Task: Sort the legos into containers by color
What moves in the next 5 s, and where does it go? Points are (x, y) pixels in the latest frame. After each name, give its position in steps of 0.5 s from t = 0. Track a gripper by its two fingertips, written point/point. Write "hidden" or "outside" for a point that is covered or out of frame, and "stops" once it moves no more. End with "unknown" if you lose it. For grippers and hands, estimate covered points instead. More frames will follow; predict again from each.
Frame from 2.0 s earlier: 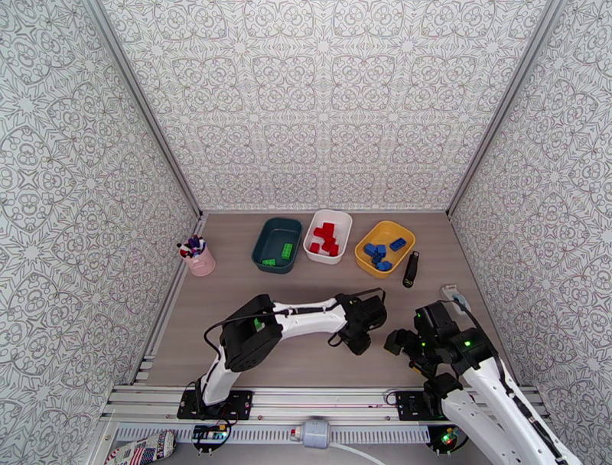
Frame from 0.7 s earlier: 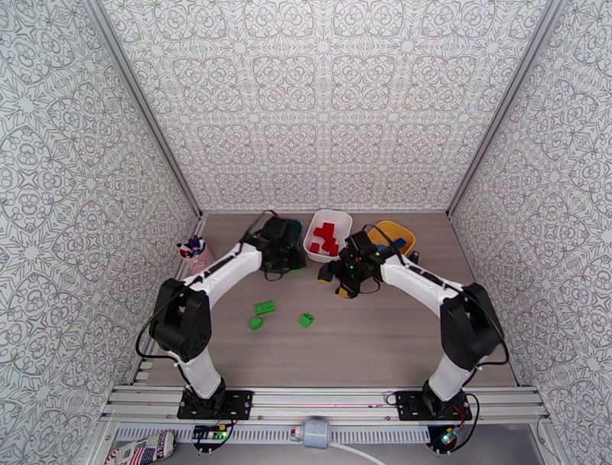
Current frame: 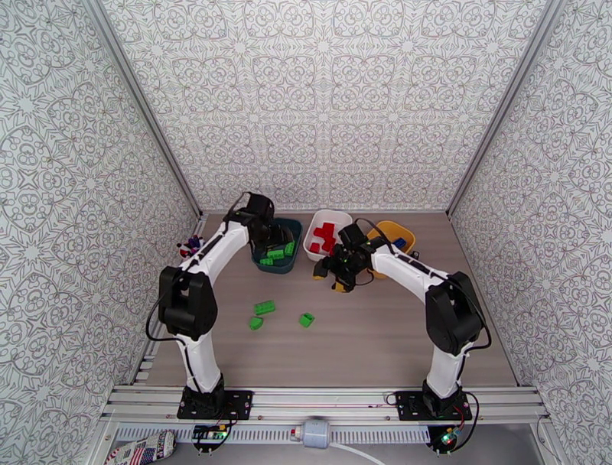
small square green lego brick: (306, 320) (306, 320) (306, 320) (306, 320) (306, 320) (302, 320) (288, 276) (283, 265) stops
left gripper: (260, 252)/(290, 241) (281, 289)/(307, 289) (297, 322)/(319, 326) (297, 320)/(317, 323) (298, 320)/(313, 323) (296, 318)/(310, 321) (281, 275)/(294, 273) (267, 277)/(285, 273) (253, 289)/(277, 285) (249, 307)/(274, 302) (248, 323)/(272, 317)
right gripper: (318, 277)/(339, 290) (331, 299)/(356, 311) (346, 322)/(375, 336) (348, 321)/(376, 336) (347, 319)/(373, 334) (339, 311)/(364, 325) (317, 282)/(340, 293) (315, 284)/(339, 294) (319, 294)/(343, 303) (319, 305)/(345, 314) (319, 314)/(346, 322)

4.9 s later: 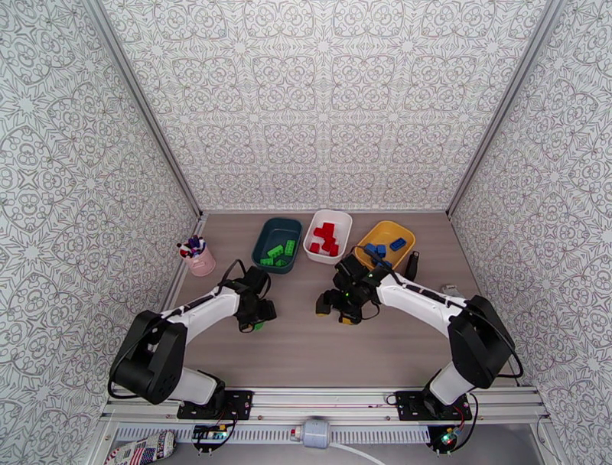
small rounded green lego brick: (255, 323) (258, 324) (266, 301) (273, 278) (280, 262) (286, 257) stops
long green lego brick: hidden (264, 307) (264, 307) (264, 307) (264, 307) (264, 307) (264, 307) (264, 308) (265, 301) (269, 281) (273, 261)
left gripper: (248, 322)/(273, 317) (251, 323)/(269, 319) (258, 301)/(274, 295) (265, 279)/(279, 272) (265, 265)/(280, 257) (255, 266)/(276, 255) (250, 299)/(277, 292) (248, 308)/(280, 300) (248, 306)/(281, 296) (249, 286)/(282, 273) (249, 266)/(283, 250)
right gripper: (319, 314)/(346, 322) (319, 314)/(346, 322) (308, 292)/(333, 302) (297, 270)/(319, 282) (295, 260)/(316, 273) (307, 268)/(328, 282) (316, 282)/(339, 294) (320, 288)/(344, 300) (320, 287)/(344, 299) (316, 276)/(339, 287) (311, 264)/(335, 275)

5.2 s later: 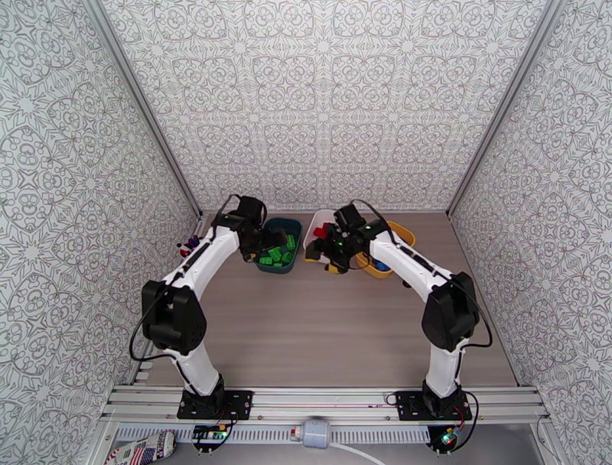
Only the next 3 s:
left gripper: (250, 258)/(283, 241) (234, 256)/(266, 249) (211, 229)/(247, 251) (208, 264)/(237, 277) (211, 261)/(238, 271) stops
right gripper: (309, 259)/(333, 271) (346, 256)/(373, 265) (393, 252)/(430, 224) (402, 263)/(432, 245) (402, 264)/(438, 264) (402, 265)/(439, 271) (401, 264)/(439, 270)

